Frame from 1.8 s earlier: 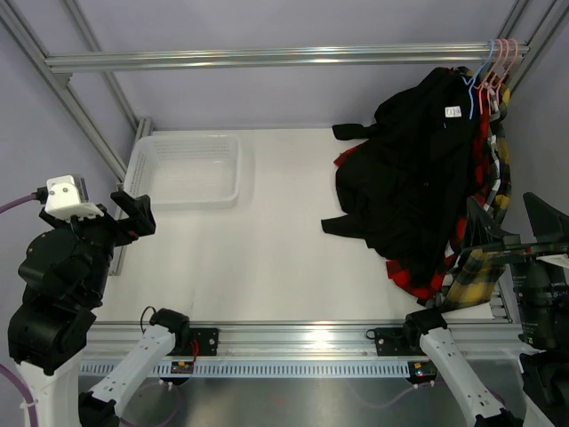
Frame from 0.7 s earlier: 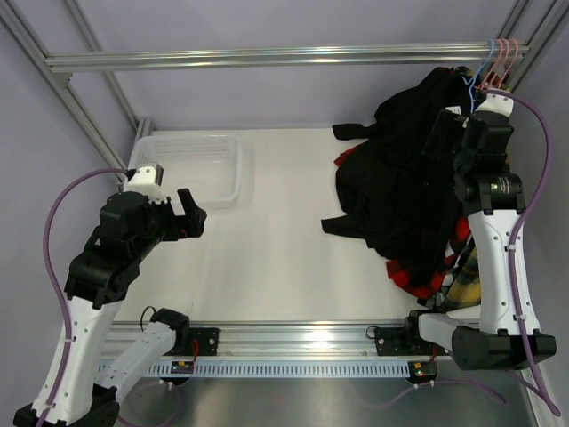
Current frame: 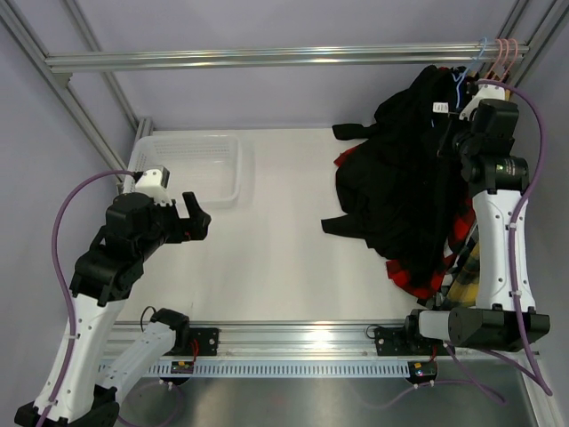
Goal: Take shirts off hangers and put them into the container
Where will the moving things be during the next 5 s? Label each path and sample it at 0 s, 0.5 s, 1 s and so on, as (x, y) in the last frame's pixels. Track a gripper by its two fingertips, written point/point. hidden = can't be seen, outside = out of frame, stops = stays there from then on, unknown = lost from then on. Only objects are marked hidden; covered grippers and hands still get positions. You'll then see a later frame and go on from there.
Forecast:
black shirt: (407, 172) (376, 178) (345, 184) (316, 196) (290, 235) (283, 242) stops
blue hanger: (455, 98) (413, 116) (371, 133) (330, 154) (294, 189) (282, 196) (279, 192) (276, 189) (273, 187) (272, 188) (269, 193)
robot's left gripper: (176, 218)/(210, 217) (176, 211)/(210, 211) (194, 185)/(225, 189) (204, 158)/(233, 166) (266, 165)/(295, 175) (274, 159)/(291, 162) (274, 161)/(289, 162) (277, 159)/(282, 159) (267, 163)/(272, 162) (272, 168)/(277, 167) (267, 169)/(271, 168)
robot's right gripper: (442, 140)/(443, 140) (442, 132)/(442, 132) (389, 164)/(389, 164) (373, 189)/(374, 189) (335, 218)/(335, 218) (323, 215)/(323, 215) (319, 209)/(319, 209) (317, 207)/(318, 206) (323, 190)/(349, 173) (293, 201)/(325, 192) (318, 199)/(318, 199)

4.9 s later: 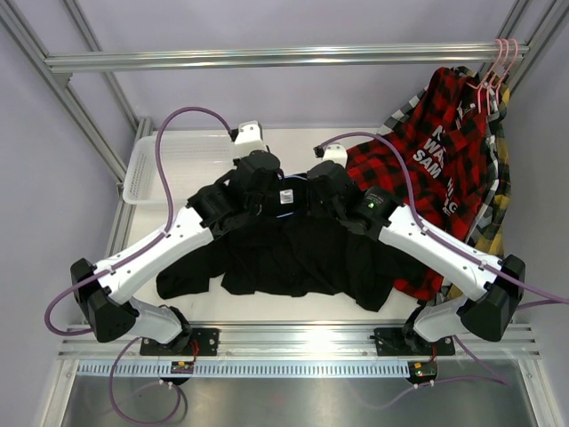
black shirt: (283, 242) (286, 242) (289, 242) (289, 243) (289, 247) (289, 247) (289, 250) (289, 253) (286, 256) stops
blue hanger: (272, 189) (259, 204) (250, 216) (249, 220) (247, 222) (249, 225) (252, 222) (258, 217) (277, 214) (292, 216) (295, 212)
robot's left gripper: (270, 168)/(274, 168) (253, 180)/(258, 179) (244, 192)/(248, 191) (249, 197)/(253, 197) (247, 195)/(250, 195) (250, 201)/(252, 201) (247, 199)/(249, 200) (252, 187)/(254, 188) (273, 184)/(275, 184) (293, 186)/(294, 187) (293, 181)/(297, 183)
robot's right gripper: (308, 200)/(318, 199) (344, 191)/(344, 191) (355, 193)/(355, 193) (353, 181)/(353, 181) (351, 202)/(351, 202) (351, 197)/(351, 197) (346, 203)/(346, 203) (335, 226)/(340, 225) (350, 229)/(378, 218) (326, 208)/(349, 190) (323, 215)/(323, 215)

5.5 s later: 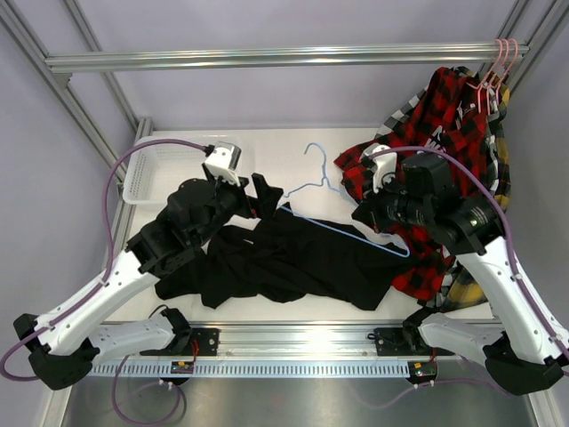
black shirt: (283, 259) (283, 259) (283, 259) (283, 259) (283, 259) (287, 258) (290, 247) (258, 200) (221, 190) (215, 188) (217, 182)
blue hanger: (336, 203) (392, 127) (393, 114) (385, 107) (379, 106) (378, 111) stops
robot's left gripper: (249, 180)/(281, 189) (221, 213)/(254, 217) (227, 231)/(259, 237) (238, 242)/(268, 249) (260, 256)/(290, 261) (279, 255)/(307, 259) (286, 254)/(287, 255) (219, 145)/(219, 145) (171, 150)/(172, 150) (169, 116)/(169, 116) (181, 142)/(181, 142)
robot's right gripper: (355, 214)/(355, 214) (401, 137)/(401, 137) (403, 120)/(403, 120) (389, 130)/(390, 130) (380, 147)/(417, 146) (379, 201)/(412, 198) (371, 214)/(402, 208) (368, 218)/(398, 210) (366, 213)/(396, 204) (364, 214)/(394, 206) (362, 214)/(391, 206)

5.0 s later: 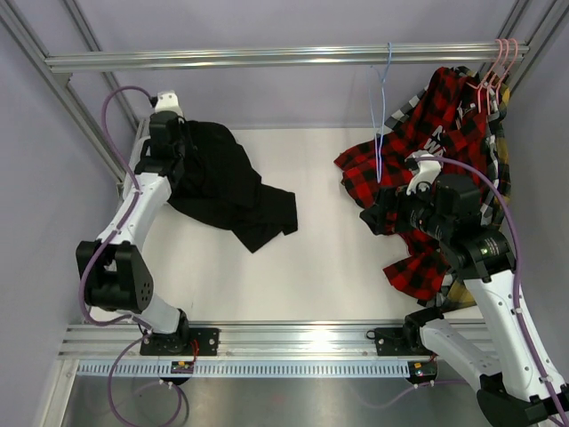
black shirt: (217, 181) (216, 182) (216, 183) (216, 183) (212, 182) (201, 167) (197, 165) (195, 165) (195, 165) (194, 172) (192, 187)
white plastic basket: (183, 170) (183, 170) (183, 170) (183, 170) (183, 170) (183, 170) (183, 170) (183, 170) (183, 170) (183, 177) (181, 193)
robot's left gripper: (181, 137)/(181, 137) (171, 161)/(202, 152) (235, 223)/(264, 214) (243, 231)/(269, 221) (256, 224)/(256, 224) (218, 169)/(218, 169) (163, 129)/(163, 129) (179, 173)/(181, 172) (175, 151)/(195, 139) (194, 172)/(211, 163) (194, 194)/(204, 189)
robot's right gripper: (362, 214)/(391, 206) (361, 215)/(391, 208) (362, 221)/(390, 213) (360, 228)/(387, 218) (359, 230)/(385, 219) (356, 230)/(382, 219) (357, 229)/(383, 218) (356, 230)/(383, 219) (354, 225)/(380, 216) (352, 222)/(378, 213) (351, 219)/(377, 210)

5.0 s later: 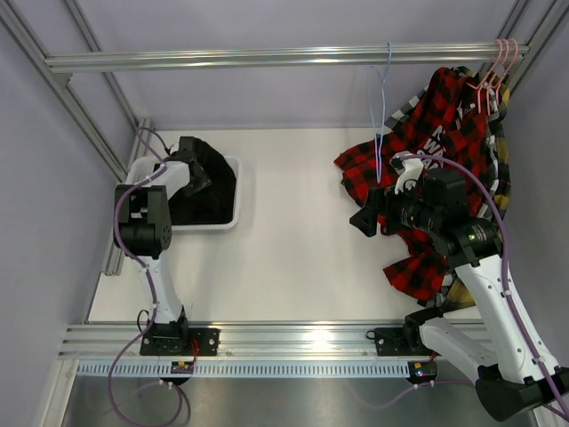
black shirt: (192, 187) (188, 227) (188, 227) (188, 227) (187, 229) (187, 234) (188, 219) (191, 202) (194, 185) stops
white plastic basket: (181, 193) (176, 228) (176, 228) (176, 228) (176, 228) (176, 228) (179, 216) (183, 199) (186, 183) stops
robot's left gripper: (194, 194)/(204, 189) (183, 200)/(204, 188) (177, 160)/(200, 148) (183, 179)/(203, 171) (190, 178)/(190, 178) (181, 219)/(185, 217) (194, 234)/(203, 229) (199, 183)/(208, 180) (177, 180)/(204, 170) (142, 182)/(175, 168) (144, 218)/(179, 207)
robot's right gripper: (351, 219)/(377, 210) (351, 221)/(377, 211) (351, 221)/(377, 210) (351, 223)/(376, 212) (351, 224)/(376, 213) (350, 226)/(375, 214) (348, 227)/(372, 215) (349, 226)/(373, 215) (349, 220)/(374, 210) (387, 166)/(424, 165) (453, 127)/(495, 139)

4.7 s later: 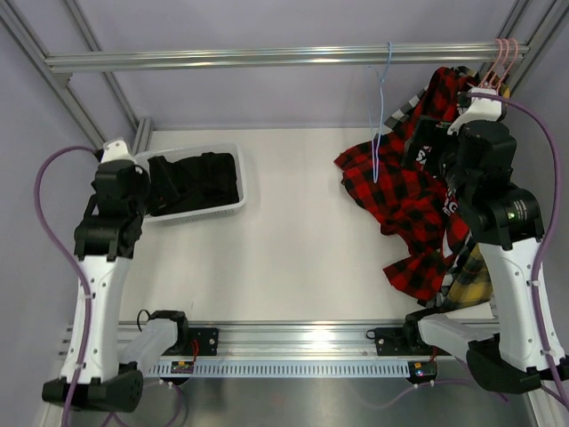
blue hanger: (378, 110) (378, 110) (378, 110) (379, 110) (379, 111) (377, 110) (373, 110) (368, 109) (358, 109) (340, 110) (336, 109)
red and black plaid shirt: (425, 180) (425, 180) (423, 179) (418, 178) (418, 174) (401, 193) (396, 197) (394, 196) (398, 194) (394, 195) (360, 206)
pink hanger: (477, 100) (477, 100) (475, 100) (468, 99) (466, 95) (422, 136) (414, 153) (417, 160) (428, 165) (433, 168) (397, 180)
robot's left gripper: (135, 199)/(170, 185) (152, 219)/(187, 211) (163, 219)/(199, 215) (168, 218)/(203, 214) (170, 215)/(206, 211) (181, 203)/(216, 202) (205, 196)/(236, 196) (221, 192)/(251, 194) (220, 189)/(251, 190) (216, 179)/(248, 181) (201, 175)/(235, 178)
robot's right gripper: (409, 143)/(450, 147) (462, 129)/(503, 142) (445, 146)/(480, 156) (452, 146)/(454, 147) (457, 133)/(458, 133) (415, 189)/(416, 189) (373, 223)/(373, 223) (371, 229)/(372, 229) (418, 220)/(419, 220) (422, 230)/(422, 230) (382, 236)/(383, 235)

